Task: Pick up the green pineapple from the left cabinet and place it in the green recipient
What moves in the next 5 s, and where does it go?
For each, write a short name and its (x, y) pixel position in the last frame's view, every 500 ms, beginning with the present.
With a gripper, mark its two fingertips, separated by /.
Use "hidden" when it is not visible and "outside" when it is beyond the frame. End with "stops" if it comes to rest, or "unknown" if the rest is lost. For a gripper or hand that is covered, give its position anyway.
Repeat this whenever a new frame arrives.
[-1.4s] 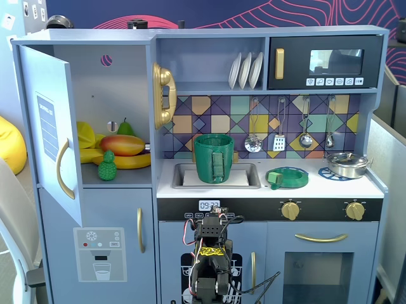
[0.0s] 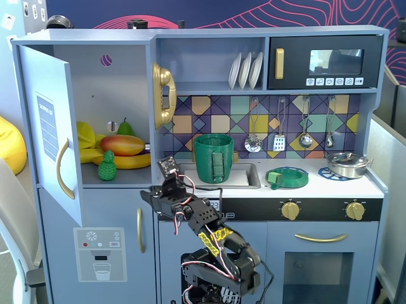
green toy pineapple: (107, 167) (107, 167) (107, 167) (107, 167) (107, 167) (107, 167) (109, 165) (115, 159) (117, 154) (138, 147) (170, 137)
gripper: (143, 181)/(143, 182) (133, 170)/(134, 191) (124, 160)/(126, 185) (116, 157)/(120, 180) (117, 155)/(120, 178) (116, 156)/(118, 178) (114, 157)/(116, 172) (114, 159)/(115, 165) (114, 150)/(116, 156) (137, 143)/(139, 148) (173, 130)/(174, 136)

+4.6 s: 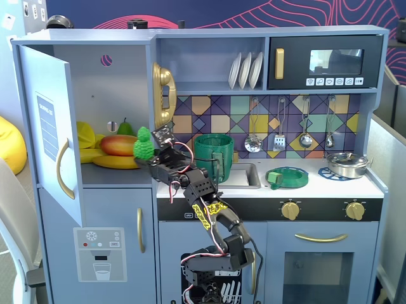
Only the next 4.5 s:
green toy pineapple: (143, 145) (177, 135) hidden hidden hidden hidden hidden hidden hidden hidden
gripper: (142, 142)/(144, 147) (180, 129)/(181, 134) (203, 118)/(203, 124) (215, 117)/(215, 122) (218, 118)/(219, 136) (217, 125)/(217, 143) (215, 188)/(214, 207) (213, 261)/(210, 275) (213, 269)/(211, 279) (213, 270)/(212, 280)

